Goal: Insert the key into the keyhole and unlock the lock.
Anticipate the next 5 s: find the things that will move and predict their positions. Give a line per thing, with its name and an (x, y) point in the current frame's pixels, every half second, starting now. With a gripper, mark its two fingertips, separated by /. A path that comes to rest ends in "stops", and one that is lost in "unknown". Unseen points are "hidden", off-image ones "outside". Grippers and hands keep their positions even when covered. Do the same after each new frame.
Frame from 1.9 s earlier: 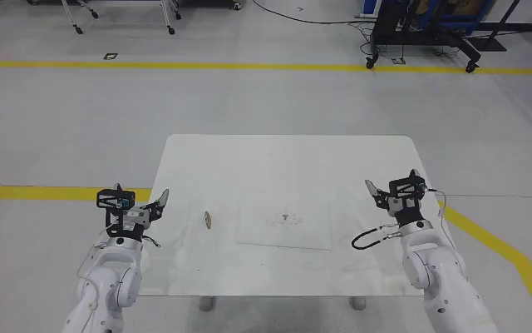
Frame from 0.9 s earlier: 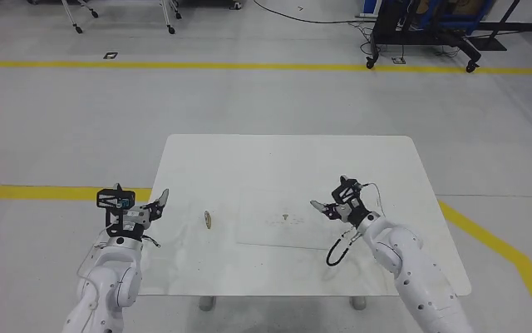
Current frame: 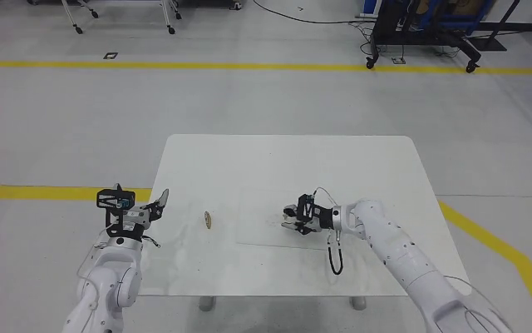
small silver key: (285, 217) (283, 216) (287, 206) (294, 195) (299, 186) (299, 186) (296, 179) (284, 176) (265, 179) (251, 184) (246, 186)
robot's left gripper: (119, 186)/(173, 192) (119, 186)/(173, 192) (119, 186)/(173, 192) (119, 186)/(173, 192) (119, 186)/(173, 192) (122, 185)/(175, 192) (207, 176)/(234, 193) (217, 185)/(238, 194) (232, 184)/(224, 184) (240, 185)/(240, 188) (244, 187)/(245, 189)
robot's right gripper: (282, 228)/(285, 210) (280, 217)/(280, 217) (285, 206)/(285, 205) (284, 194)/(284, 194) (300, 182)/(300, 182) (300, 182)/(300, 182) (293, 172)/(293, 172) (292, 170)/(292, 170) (265, 172)/(265, 172) (248, 179)/(248, 179) (244, 181)/(244, 181)

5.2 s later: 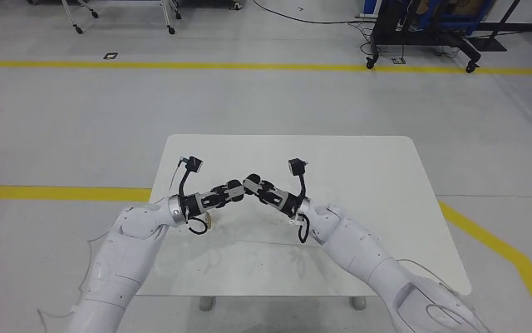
small silver key: (245, 186) (244, 184) (244, 184) (239, 181) (236, 186) (242, 202) (247, 205) (256, 196) (265, 188) (295, 171) (295, 171)
robot's left gripper: (245, 187)/(245, 188) (243, 186)/(244, 187) (243, 186)/(243, 186) (241, 185)/(241, 185) (229, 186)/(229, 186) (239, 206)/(239, 206) (241, 210)/(241, 210) (241, 209)/(241, 210) (215, 193)/(227, 210) (200, 211)/(229, 234) (208, 213)/(220, 221)
robot's right gripper: (243, 181)/(243, 181) (244, 179)/(244, 179) (245, 179)/(245, 179) (246, 184)/(248, 177) (247, 196)/(253, 182) (249, 207)/(250, 199) (246, 210)/(246, 207) (243, 211)/(243, 211) (267, 189)/(267, 189) (298, 174)/(298, 174) (298, 174)/(298, 174)

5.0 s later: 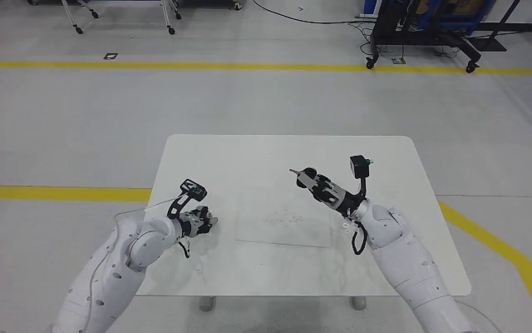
small silver key: (295, 171) (295, 171) (295, 171) (295, 166) (303, 146) (290, 146) (279, 150) (263, 169) (255, 168) (252, 170) (249, 172)
brass padlock: (209, 220) (210, 221) (215, 213) (225, 215) (234, 189) (231, 189) (230, 195) (232, 200) (234, 200) (229, 196) (225, 191)
robot's left gripper: (208, 213)/(220, 221) (209, 216)/(210, 216) (215, 207)/(216, 207) (226, 208)/(226, 208) (236, 185)/(236, 185) (235, 186)/(234, 185) (234, 192)/(234, 191) (236, 197)/(236, 196) (238, 196)/(238, 196) (237, 191)/(237, 191) (234, 185)/(234, 184)
robot's right gripper: (298, 174)/(298, 174) (298, 174)/(298, 174) (298, 174)/(298, 174) (297, 168)/(297, 168) (305, 148)/(305, 148) (293, 148)/(293, 148) (282, 153)/(282, 152) (267, 171)/(267, 171) (258, 170)/(259, 170) (240, 186)/(241, 186) (253, 174)/(254, 174)

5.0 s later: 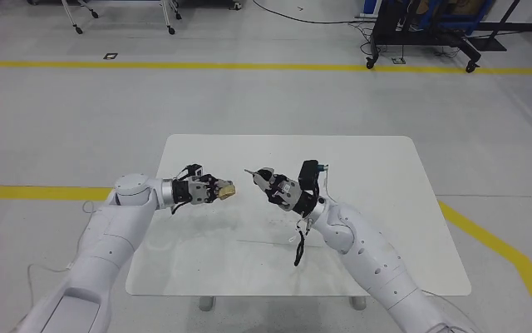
small silver key: (249, 172) (239, 181) (259, 211) (255, 217) (251, 221) (251, 219) (252, 217) (252, 214) (252, 209) (249, 200) (247, 194)
brass padlock: (225, 191) (231, 196) (242, 204) (245, 205) (248, 206) (248, 206) (248, 206) (248, 206) (247, 202) (243, 195) (241, 190)
robot's left gripper: (234, 185)/(234, 184) (240, 191)/(240, 190) (249, 200)/(249, 199) (253, 199)/(253, 198) (255, 201)/(255, 201) (255, 202)/(255, 202) (255, 202)/(255, 202) (255, 202)/(255, 202) (253, 198)/(253, 198) (248, 188)/(248, 188) (245, 181)/(245, 180)
robot's right gripper: (253, 174)/(254, 174) (243, 182)/(243, 182) (261, 212)/(261, 211) (258, 215)/(258, 214) (256, 221)/(256, 220) (259, 214)/(259, 213) (258, 212)/(258, 212) (257, 211)/(257, 210) (252, 213)/(252, 206) (254, 235)/(256, 187) (245, 220)/(254, 182)

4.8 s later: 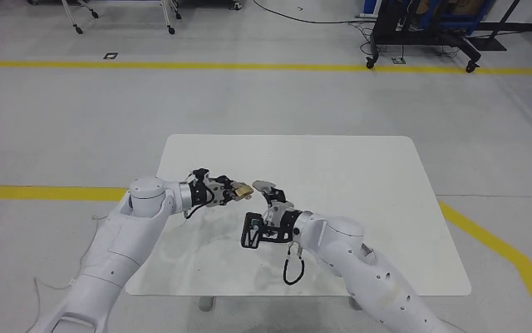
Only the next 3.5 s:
small silver key: (247, 195) (246, 194) (245, 193) (251, 191) (254, 204) (259, 214) (266, 218) (273, 221)
brass padlock: (241, 191) (240, 188) (239, 186) (242, 186) (248, 196) (253, 206) (257, 212) (261, 218)
robot's left gripper: (247, 185)/(247, 185) (245, 181)/(245, 181) (244, 179)/(244, 179) (245, 177)/(245, 177) (246, 182)/(246, 181) (262, 205)/(263, 205) (257, 210)/(276, 194) (231, 181)/(244, 157)
robot's right gripper: (249, 227)/(260, 178) (248, 197)/(249, 192) (248, 194)/(248, 194) (253, 191)/(253, 190) (257, 195)/(265, 179) (286, 211)/(323, 166) (286, 211)/(323, 166) (338, 184)/(386, 155)

